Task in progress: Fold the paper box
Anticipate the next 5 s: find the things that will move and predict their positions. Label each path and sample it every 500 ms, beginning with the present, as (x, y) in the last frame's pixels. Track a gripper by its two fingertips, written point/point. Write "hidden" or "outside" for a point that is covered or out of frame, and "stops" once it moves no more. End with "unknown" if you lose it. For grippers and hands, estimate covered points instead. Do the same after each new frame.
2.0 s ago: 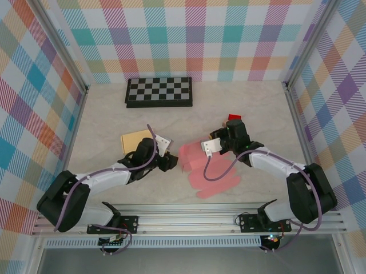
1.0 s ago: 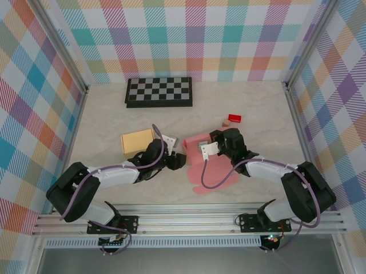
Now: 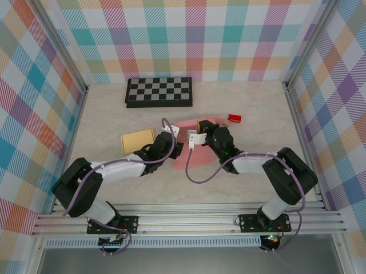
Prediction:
pink paper box: (197, 142) (193, 142) (192, 143) (201, 146) (205, 145) (206, 145) (206, 144) (206, 143) (206, 156) (206, 158) (205, 152)
robot's left gripper: (167, 137)/(179, 142) (160, 141)/(171, 146) (144, 140)/(157, 141) (151, 130)/(161, 132) (165, 128)/(173, 133) (165, 136)/(173, 141) (171, 143)/(179, 147) (178, 139)/(186, 142) (176, 133)/(186, 137) (158, 145)/(167, 146) (151, 144)/(160, 145)
robot's right gripper: (199, 122)/(199, 122) (195, 126)/(195, 126) (195, 127)/(195, 127) (210, 128)/(210, 128) (210, 126)/(210, 126) (209, 124)/(209, 124) (208, 125)/(208, 125) (209, 124)/(209, 123) (210, 130)/(210, 130) (212, 132)/(212, 132) (209, 128)/(209, 128)

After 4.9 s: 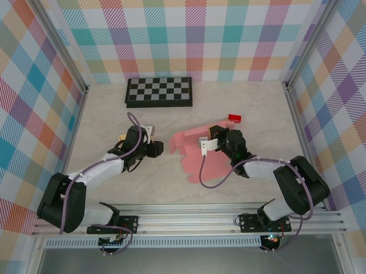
pink paper box: (205, 151) (206, 156) (206, 159) (206, 161) (206, 161) (206, 160) (206, 159) (206, 156) (206, 154) (204, 152) (202, 151)
robot's left gripper: (152, 144)/(161, 145) (165, 144)/(173, 148) (171, 150)/(179, 155) (172, 151)/(182, 155) (173, 149)/(184, 152) (180, 150)/(190, 154) (181, 148)/(191, 151) (182, 148)/(192, 151) (176, 150)/(181, 151) (181, 149)/(189, 153) (171, 146)/(180, 150)
robot's right gripper: (210, 127)/(210, 127) (208, 131)/(208, 131) (207, 136)/(207, 136) (207, 138)/(207, 138) (208, 138)/(208, 138) (208, 138)/(208, 138) (208, 138)/(208, 138) (208, 137)/(208, 137) (210, 139)/(210, 139) (206, 134)/(206, 134) (205, 131)/(205, 131)

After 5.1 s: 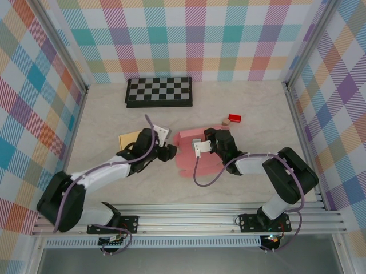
robot's left gripper: (166, 144)/(176, 148) (155, 147)/(165, 150) (163, 142)/(173, 146) (174, 143)/(183, 147) (176, 142)/(187, 145) (177, 139)/(187, 141) (180, 136)/(189, 139) (182, 134)/(185, 135) (182, 132)/(183, 132) (182, 131)/(183, 132) (185, 136)/(186, 137)

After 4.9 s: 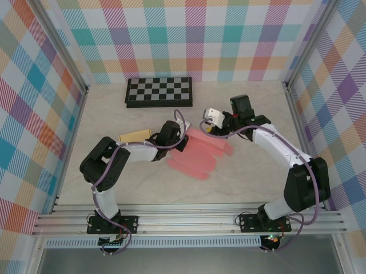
pink paper box: (199, 152) (199, 154) (198, 153) (197, 152) (199, 152) (200, 151) (197, 153) (195, 153) (194, 149) (194, 145) (193, 143)
robot's left gripper: (184, 135)/(185, 136) (186, 137)/(187, 137) (182, 137)/(189, 141) (183, 139)/(190, 142) (186, 138)/(186, 138) (185, 137)/(186, 138) (185, 140)/(186, 141) (178, 135)/(187, 138) (181, 131)/(189, 134) (187, 127)/(188, 127) (189, 126)/(194, 128)
robot's right gripper: (206, 130)/(208, 123) (207, 142)/(209, 136) (207, 139)/(209, 135) (207, 139)/(209, 135) (207, 137)/(208, 134) (206, 136)/(209, 133) (205, 140)/(207, 136) (205, 141)/(208, 138) (204, 137)/(206, 135) (203, 136)/(205, 135) (206, 135)/(208, 134)

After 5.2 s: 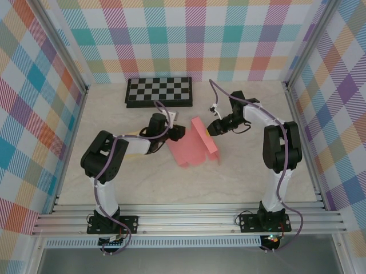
pink paper box: (193, 143) (194, 143) (195, 143) (198, 143) (203, 144) (207, 151) (198, 160) (183, 164) (181, 163) (184, 165) (187, 168)
robot's left gripper: (178, 126)/(184, 128) (182, 123)/(189, 128) (191, 125)/(198, 130) (197, 126)/(197, 127) (196, 127)/(196, 127) (193, 141)/(194, 141) (179, 156)/(179, 157) (165, 149)/(165, 149) (163, 150)/(163, 150) (163, 155)/(164, 155) (167, 151)/(172, 152)
robot's right gripper: (206, 134)/(208, 133) (207, 134)/(209, 133) (209, 133)/(210, 133) (211, 134)/(212, 133) (212, 132)/(213, 131) (215, 120)/(217, 117) (212, 129)/(216, 125) (198, 148)/(199, 142) (189, 156)/(191, 151) (189, 156)/(190, 154) (189, 158)/(189, 158)

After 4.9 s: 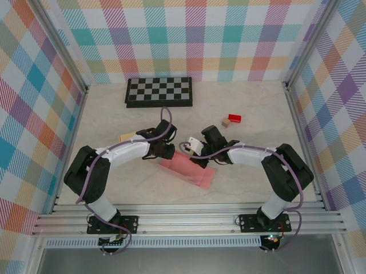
pink paper box: (187, 168) (186, 169) (185, 166) (180, 157) (182, 157) (184, 164) (195, 161) (204, 159) (204, 163) (202, 166) (198, 167)
robot's left gripper: (166, 152)/(170, 153) (166, 157)/(170, 158) (168, 155)/(168, 155) (165, 131)/(166, 132) (170, 130)/(171, 131) (176, 137)/(177, 137) (183, 127)/(184, 128) (191, 133)/(192, 133) (191, 139)/(193, 141) (190, 140)/(190, 141) (185, 143)/(190, 147)
robot's right gripper: (190, 158)/(190, 158) (189, 159)/(190, 159) (188, 156)/(190, 153) (189, 137)/(194, 130) (193, 139)/(198, 132) (194, 148)/(197, 142) (202, 138)/(206, 132) (208, 137)/(212, 131) (210, 147)/(214, 142) (208, 147)/(212, 142) (207, 153)/(211, 149)

